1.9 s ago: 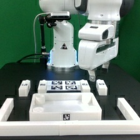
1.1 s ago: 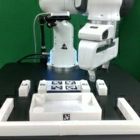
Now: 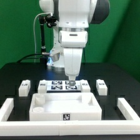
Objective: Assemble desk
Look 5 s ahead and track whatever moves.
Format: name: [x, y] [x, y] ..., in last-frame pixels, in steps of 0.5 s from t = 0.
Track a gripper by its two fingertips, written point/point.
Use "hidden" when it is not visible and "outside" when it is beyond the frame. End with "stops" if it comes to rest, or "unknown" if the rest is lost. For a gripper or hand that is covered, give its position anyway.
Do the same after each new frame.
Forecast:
white square tabletop: [65, 108] [65, 108] [65, 108] [65, 108] [69, 110] [77, 112] [84, 113] [90, 113] [92, 114] stops
gripper: [72, 84]/[72, 77] [70, 87]/[69, 80] [66, 100]/[65, 91] [65, 100]/[65, 95] [65, 97]/[65, 97] [65, 97]/[65, 97] [81, 101]/[80, 100] [88, 102]/[87, 101] [89, 101]/[89, 101] [90, 105]/[87, 98] [90, 106]/[87, 97]

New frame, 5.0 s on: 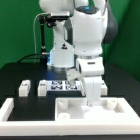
gripper: [90, 106]/[87, 97] [93, 96]/[93, 88] [94, 92]/[101, 85] [101, 87]/[117, 84] [99, 85]/[116, 82] [98, 84]/[115, 82] [97, 87]/[114, 86] [98, 86]/[115, 87] [100, 87]/[117, 87] [98, 89]/[114, 89] [102, 89]/[111, 89]

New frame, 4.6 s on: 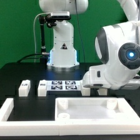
white table leg with tags: [102, 87] [103, 87] [104, 87] [105, 74] [107, 77] [109, 66] [114, 59] [119, 59] [123, 70] [120, 74] [120, 77]
gripper: [98, 89]/[115, 89] [103, 89]/[110, 89] [103, 89]/[110, 89] [102, 76]/[110, 76] [105, 76]/[113, 76] [105, 64]/[114, 63] [111, 46]/[121, 45] [113, 47]/[123, 46] [118, 54]/[128, 53] [115, 60]/[125, 60] [114, 62]/[124, 62]

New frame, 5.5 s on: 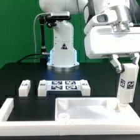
white table leg with tags: [128, 86] [124, 91] [124, 94] [125, 98] [125, 99] [124, 98] stops
gripper: [123, 71]/[133, 70] [120, 77]/[129, 76] [121, 79]/[130, 79] [121, 84]/[130, 83] [121, 85]/[130, 84] [115, 86]/[135, 84] [115, 86]/[135, 84] [112, 87]/[133, 83] [115, 87]/[135, 82] [119, 86]/[132, 83] [120, 85]/[131, 85]

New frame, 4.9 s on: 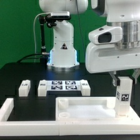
gripper: [119, 85]/[130, 84] [120, 85]/[131, 86] [122, 85]/[129, 87] [121, 85]/[135, 88] [116, 86]/[139, 87] [115, 89]/[139, 87] [119, 89]/[131, 88] [122, 88]/[130, 90] [121, 87]/[133, 92] [113, 89]/[137, 89] [111, 91]/[135, 87]

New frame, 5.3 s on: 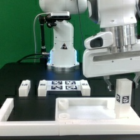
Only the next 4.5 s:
white square tabletop: [92, 114] [92, 114] [92, 114] [92, 114] [92, 114] [92, 114] [92, 114] [92, 114] [91, 111] [88, 110]
white table leg with tags: [124, 100] [124, 100] [124, 101] [124, 101] [124, 101] [123, 101] [123, 101] [123, 101] [123, 101] [120, 101]
gripper: [116, 90]/[131, 88] [117, 89]/[128, 90] [122, 88]/[127, 91] [118, 87]/[132, 91] [113, 87]/[137, 89] [113, 88]/[133, 87] [118, 87]/[129, 87] [122, 86]/[129, 89] [126, 86]/[129, 90] [130, 87]/[130, 91]

